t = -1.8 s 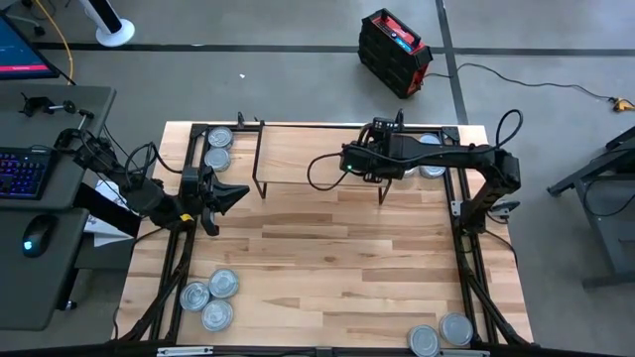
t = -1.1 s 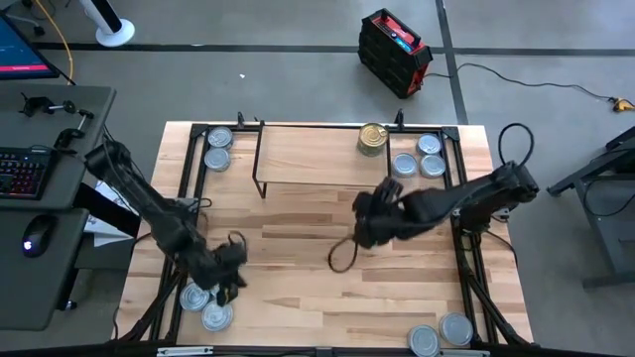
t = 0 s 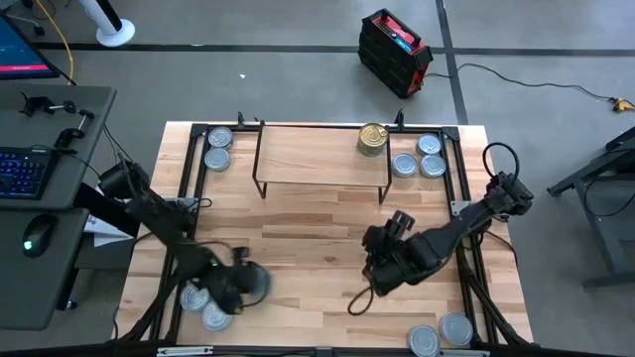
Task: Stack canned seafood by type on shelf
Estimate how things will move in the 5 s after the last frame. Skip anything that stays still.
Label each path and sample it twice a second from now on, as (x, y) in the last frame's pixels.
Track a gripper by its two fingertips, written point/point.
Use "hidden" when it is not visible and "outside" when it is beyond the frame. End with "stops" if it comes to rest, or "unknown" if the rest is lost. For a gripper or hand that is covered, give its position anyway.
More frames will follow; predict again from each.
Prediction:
silver can with green label: (256, 282) (297, 281) (297, 281) (296, 281) (291, 281) (288, 285) (291, 291) stops
robot's left gripper: (259, 284)/(259, 284) (300, 262)/(300, 262) (266, 282)/(266, 282) (283, 266)/(283, 266) (280, 280)/(280, 280) (281, 278)/(281, 278) (271, 265)/(271, 265) (272, 291)/(272, 291) (287, 290)/(287, 290) (276, 300)/(276, 300) (277, 299)/(277, 299)
robot's right gripper: (368, 247)/(377, 230) (366, 274)/(375, 258) (333, 272)/(334, 271) (314, 283)/(314, 283) (307, 281)/(307, 281) (294, 281)/(294, 281) (299, 274)/(299, 274) (321, 282)/(321, 282) (314, 293)/(314, 293) stops

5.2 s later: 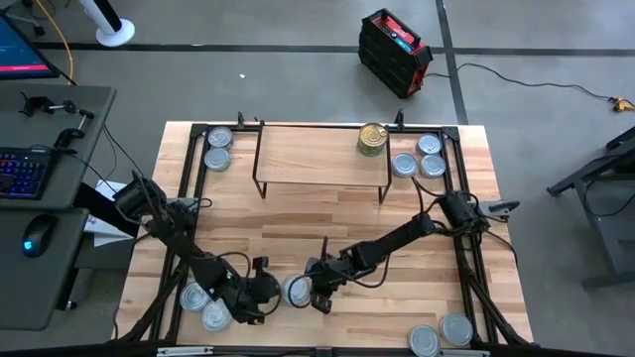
silver can with green label: (296, 291) (293, 293) (291, 290) (288, 285) (286, 276) (286, 272) (285, 271) (289, 263) (288, 253) stops
robot's left gripper: (281, 293)/(281, 293) (281, 289)/(281, 289) (284, 285)/(284, 285) (280, 285)/(280, 285) (282, 284)/(282, 284) (282, 286)/(282, 286) (293, 283)/(293, 283) (276, 286)/(276, 286) (263, 259)/(263, 259) (279, 251)/(279, 251) (278, 261)/(278, 261)
robot's right gripper: (311, 293)/(311, 293) (300, 301)/(300, 301) (297, 298)/(297, 298) (293, 289)/(293, 289) (287, 281)/(287, 281) (291, 278)/(291, 278) (302, 275)/(302, 275) (298, 263)/(298, 263) (296, 252)/(299, 242) (311, 237)/(311, 237) (302, 242)/(302, 242)

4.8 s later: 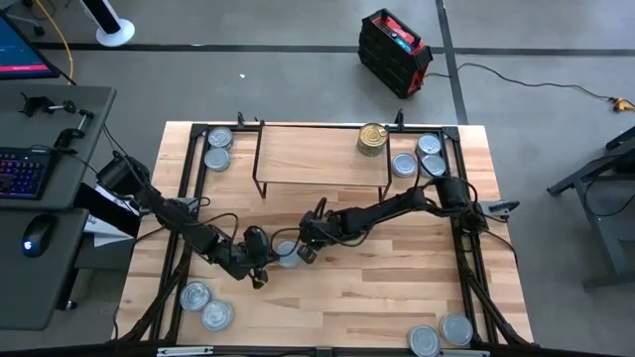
silver can with green label: (289, 255) (285, 258) (284, 266) (286, 266) (289, 262) (291, 259) (293, 252) (295, 244) (315, 179) (333, 144) (339, 141)
robot's left gripper: (279, 258)/(279, 258) (277, 264)/(277, 264) (277, 266)/(277, 266) (267, 271)/(267, 271) (261, 286)/(261, 286) (269, 290)/(269, 290) (271, 290)/(271, 290) (267, 276)/(267, 276) (279, 242)/(279, 242) (279, 251)/(279, 251) (279, 252)/(279, 252)
robot's right gripper: (307, 239)/(307, 239) (293, 247)/(293, 247) (286, 253)/(286, 253) (289, 250)/(289, 250) (295, 257)/(291, 239) (298, 261)/(289, 244) (298, 265)/(289, 250) (300, 258)/(297, 250) (325, 168)/(328, 160) (334, 148)/(335, 141) (344, 150)/(344, 140)

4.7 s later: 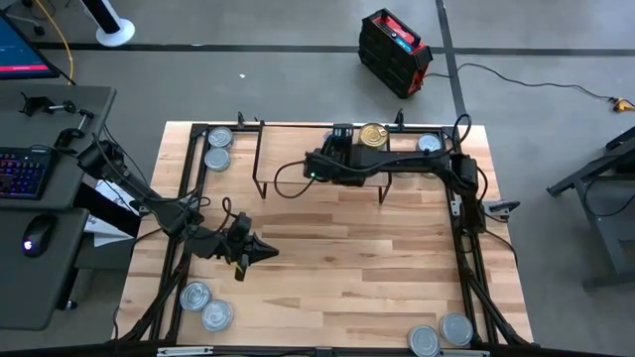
flat silver can: (424, 341) (424, 341) (424, 341) (424, 341) hidden hidden hidden (352, 294) (331, 274) (313, 258) (311, 258)
robot's left gripper: (279, 253)/(279, 253) (279, 252)/(279, 252) (279, 252)/(279, 252) (279, 253)/(279, 253) (281, 251)/(281, 251) (279, 256)/(279, 256) (273, 261)/(273, 261) (278, 251)/(278, 252) (294, 259)/(294, 259) (300, 254)/(300, 254) (301, 262)/(301, 262)
robot's right gripper: (340, 146)/(341, 139) (345, 158)/(346, 146) (341, 168)/(344, 154) (364, 273)/(365, 261) (427, 337)/(427, 335) (429, 344)/(429, 344) (419, 336)/(419, 336) (349, 283)/(349, 283) (324, 260)/(324, 260) (334, 257)/(334, 257) (328, 258)/(328, 258)

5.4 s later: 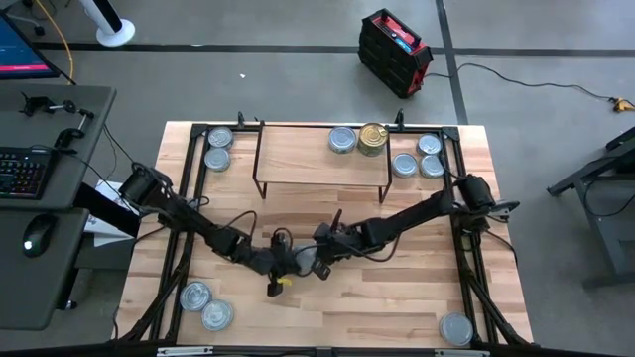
flat silver can: (307, 260) (301, 256) (301, 256) (301, 256) (301, 256) (301, 256) hidden hidden hidden (351, 199) (337, 138)
robot's left gripper: (298, 269)/(298, 269) (290, 278)/(290, 278) (273, 284)/(273, 285) (271, 285)/(271, 285) (277, 277)/(277, 277) (277, 275)/(277, 275) (278, 272)/(278, 272) (276, 275)/(276, 275) (273, 267)/(273, 267) stops
robot's right gripper: (314, 257)/(314, 257) (305, 261)/(305, 261) (297, 236)/(297, 234) (298, 247)/(309, 234) (295, 247)/(313, 244) (293, 251)/(311, 250) (286, 261)/(305, 256) (323, 255)/(329, 251) (390, 251)/(397, 247) (347, 178)/(348, 181) (335, 140)/(338, 144)

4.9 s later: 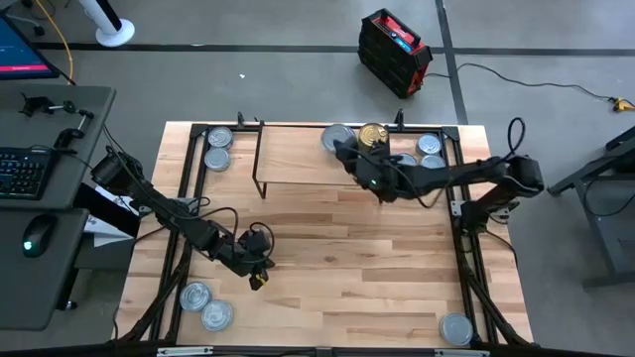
robot's left gripper: (274, 265)/(274, 265) (265, 278)/(265, 278) (264, 280)/(264, 280) (264, 280)/(264, 280) (264, 280)/(264, 280) (264, 280)/(264, 280) (264, 280)/(264, 280) (264, 280)/(264, 280) (264, 280)/(264, 280) (264, 281)/(264, 281) (267, 277)/(267, 277)
robot's right gripper: (335, 143)/(338, 147) (338, 140)/(341, 146) (341, 136)/(343, 143) (341, 136)/(344, 143) (339, 135)/(344, 146) (331, 133)/(338, 146) (331, 134)/(339, 147) (335, 130)/(345, 144) (331, 140)/(342, 153) (332, 143)/(345, 154) (317, 138)/(330, 147)

